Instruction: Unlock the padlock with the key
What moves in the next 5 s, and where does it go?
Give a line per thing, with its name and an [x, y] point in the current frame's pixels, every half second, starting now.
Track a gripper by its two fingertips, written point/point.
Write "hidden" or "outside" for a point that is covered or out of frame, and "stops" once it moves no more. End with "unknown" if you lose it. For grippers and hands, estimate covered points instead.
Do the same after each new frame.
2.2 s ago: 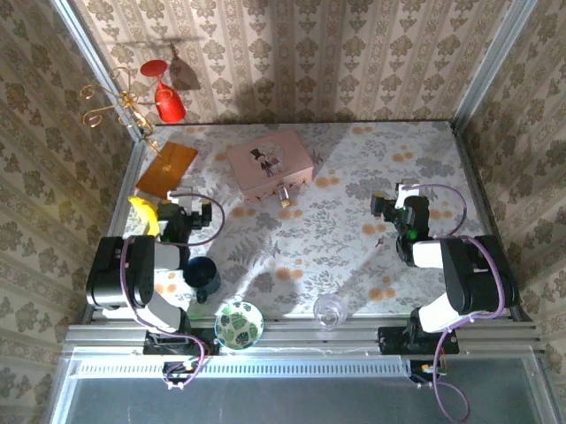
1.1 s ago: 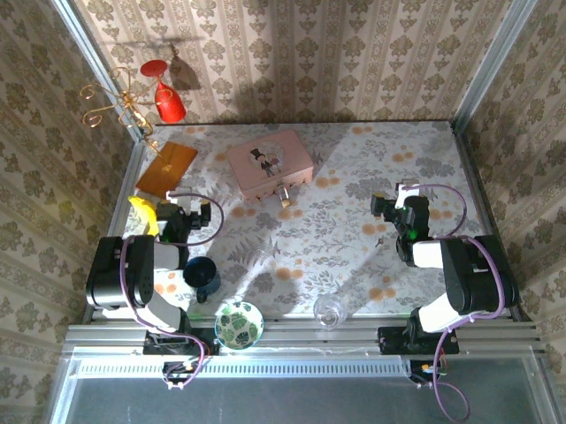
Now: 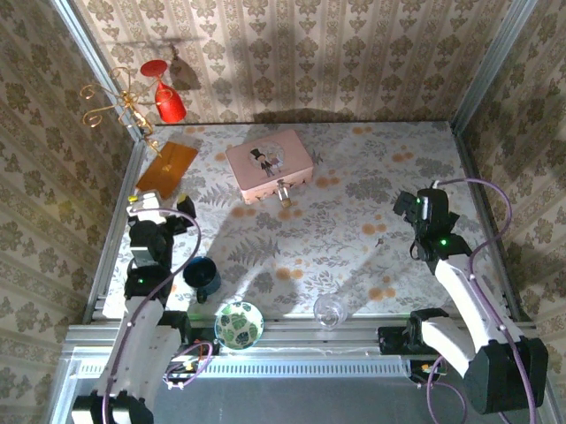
small silver key: [379, 242] [379, 242] hidden hidden hidden hidden hidden [322, 219] [313, 216] [308, 220] [305, 223]
robot's left gripper: [148, 205]/[181, 196] [176, 214]/[205, 205] [192, 208]/[221, 202] [192, 208]/[222, 202] [193, 208]/[222, 202] [193, 209]/[222, 202] [195, 204]/[225, 199] [230, 193]/[252, 197] [286, 203]/[297, 210] [301, 211]/[307, 218] [299, 213]/[303, 219]
robot's right gripper: [408, 197]/[440, 211] [392, 230]/[416, 239] [377, 239]/[389, 243] [374, 240]/[384, 244] [374, 244]/[379, 246] [377, 245]/[377, 245] [359, 236]/[359, 236] [322, 222]/[322, 222] [314, 219]/[314, 219] [308, 223]/[308, 223] [306, 227]/[306, 226]

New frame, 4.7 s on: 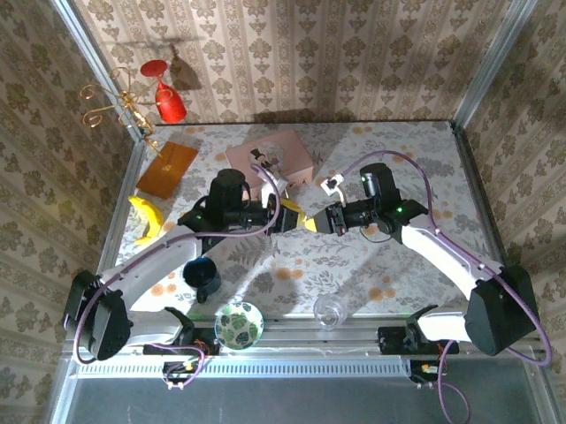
small silver key: [306, 222] [304, 224] [302, 226] [301, 226] [296, 212] [287, 191] [281, 176] [279, 171] [279, 170] [281, 172] [294, 190]
robot's left gripper: [300, 210]/[305, 216] [299, 215]/[302, 221] [299, 215]/[303, 222] [300, 220]/[301, 222] [291, 208]/[291, 208] [279, 179]/[279, 179] [276, 170]/[276, 170] [275, 168]/[276, 168] [276, 168]/[276, 168] [273, 171]/[276, 170] [242, 165]/[255, 173]
robot's right gripper: [306, 225]/[306, 225] [305, 228]/[305, 228] [302, 230]/[302, 230] [301, 230]/[301, 230] [301, 226]/[304, 222] [307, 194]/[314, 195] [284, 176]/[288, 177] [283, 172]/[286, 173] [280, 170]/[281, 171] [287, 171]/[287, 171] [314, 166]/[314, 166]

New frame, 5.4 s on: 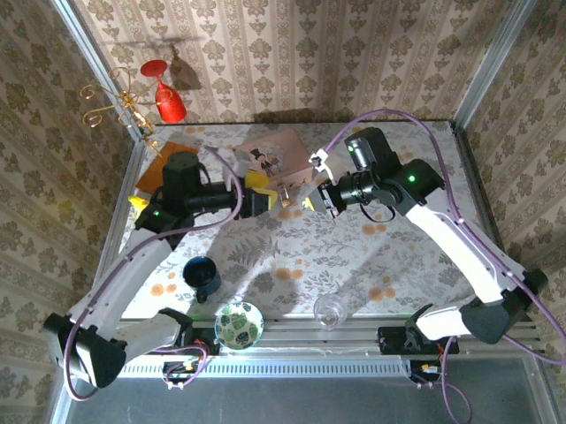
small silver key: [304, 205] [301, 216] [300, 220] [300, 221] [301, 221] [301, 220] [298, 211] [295, 198] [293, 186] [291, 179] [290, 178]
robot's left gripper: [270, 181]/[277, 195] [295, 207]/[296, 212] [297, 216]/[297, 218] [297, 218]/[297, 221] [298, 217]/[298, 225] [299, 220]/[299, 221] [298, 216]/[298, 216] [294, 195]/[295, 195] [291, 187]/[291, 187] stops
robot's right gripper: [308, 200]/[308, 200] [303, 211]/[303, 211] [302, 216]/[302, 216] [302, 217]/[302, 217] [302, 217]/[302, 217] [301, 217]/[301, 217] [306, 212]/[313, 204] [305, 187]/[311, 183] [300, 181]/[304, 176] [292, 186]/[294, 183] [292, 185]/[292, 185]

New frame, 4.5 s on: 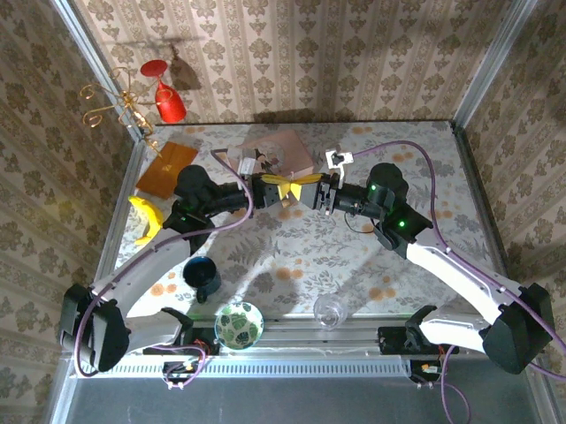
small silver key: [291, 179] [290, 178] [291, 188] [284, 199] [280, 205] [279, 201] [279, 194] [277, 189] [276, 186] stops
robot's left gripper: [291, 185]/[291, 185] [290, 184]/[290, 184] [282, 179]/[285, 189] [280, 187]/[285, 198] [279, 193]/[282, 197] [280, 189]/[280, 189] [279, 182]/[279, 182] [280, 179]/[280, 179] [278, 175]/[278, 175] stops
robot's right gripper: [292, 186]/[294, 183] [292, 185]/[292, 185] [295, 194]/[295, 194] [284, 207]/[284, 207] [283, 209]/[283, 209] [282, 206]/[286, 203] [280, 197]/[284, 193] [276, 192]/[279, 188] [276, 191]/[277, 189] stops

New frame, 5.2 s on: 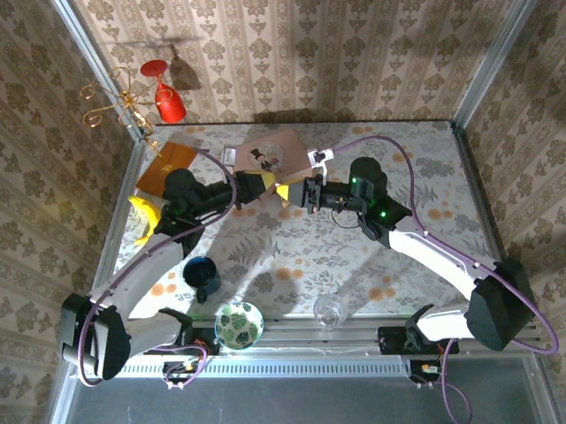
small silver key: [275, 185] [279, 181] [302, 189] [314, 201] [326, 214] [325, 216] [323, 217] [322, 219] [323, 228] [323, 227] [317, 225]
brass padlock: [284, 198] [284, 198] [284, 198] hidden hidden hidden hidden hidden hidden [302, 211] [306, 212]
pink suitcase box: [270, 164] [270, 164] [270, 164] [270, 164] [270, 164] [270, 164] [270, 164] [270, 164] [279, 172] [282, 175] [285, 177]
robot's left gripper: [273, 175]/[273, 175] [265, 166]/[265, 167] [242, 184]/[268, 178] [260, 205]/[289, 198] [271, 200]/[294, 195] [274, 201]/[292, 197] [277, 200]/[289, 197] [283, 200]/[289, 199] [296, 210]/[302, 207] [303, 211]/[308, 208] [308, 211]/[313, 208]
robot's right gripper: [280, 188]/[280, 188] [283, 186]/[283, 186] [305, 195]/[305, 195] [327, 216]/[327, 216] [330, 218]/[330, 218] [328, 220]/[328, 220] [325, 222]/[325, 222] [325, 223]/[325, 223] [326, 231]/[327, 231] [327, 230]/[327, 230] [320, 229]/[320, 229]

